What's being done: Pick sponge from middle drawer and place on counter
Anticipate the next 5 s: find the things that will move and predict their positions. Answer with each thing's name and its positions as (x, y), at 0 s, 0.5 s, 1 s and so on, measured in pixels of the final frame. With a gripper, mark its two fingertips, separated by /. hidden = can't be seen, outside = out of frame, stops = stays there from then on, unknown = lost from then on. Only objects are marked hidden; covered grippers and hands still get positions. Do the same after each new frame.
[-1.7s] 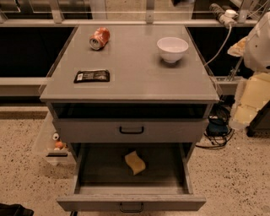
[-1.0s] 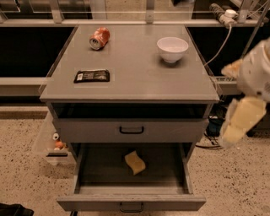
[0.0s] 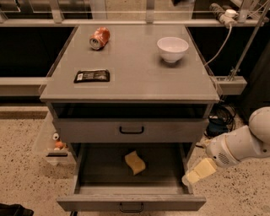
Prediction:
robot gripper with yellow fingers: (184, 181)/(198, 144) (180, 192)/(199, 160) (173, 194)/(195, 165) (166, 191)/(189, 164) (158, 188)/(182, 163) (147, 191)/(169, 165) (139, 192)/(160, 166) (134, 192)/(156, 164) (129, 185)/(153, 159) (124, 179)/(149, 155) (121, 179)/(147, 154)

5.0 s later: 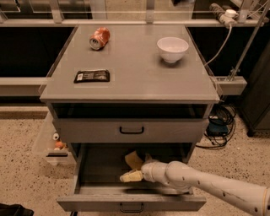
yellow sponge: (135, 162) (134, 163) (133, 163) (128, 167) (127, 168) (126, 169) (136, 169) (152, 171) (166, 173) (168, 172) (167, 168)
robot gripper with yellow fingers: (121, 179)/(147, 154) (119, 177)/(143, 155) (118, 176)/(139, 155) (122, 170)/(132, 159) (124, 167)/(130, 161) (126, 166)/(128, 162) (136, 165)/(137, 161) (151, 166)/(152, 162) (165, 168)/(166, 164) (166, 166)/(168, 162) (166, 161)/(167, 156)

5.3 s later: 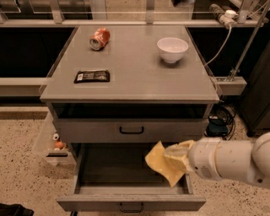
yellow sponge: (166, 164) (164, 144) (169, 134) (170, 114) (161, 81) (139, 67) (126, 67) (128, 76) (131, 80) (133, 84) (132, 86)
robot gripper with yellow fingers: (164, 156)/(165, 150) (161, 134)/(163, 128) (165, 124)/(167, 118) (166, 104)/(167, 99) (157, 73)/(157, 68) (134, 59)/(135, 54) (121, 59)/(122, 55) (123, 69)/(123, 64) (126, 73)/(126, 69) (128, 78)/(128, 71) (127, 83)/(130, 68)

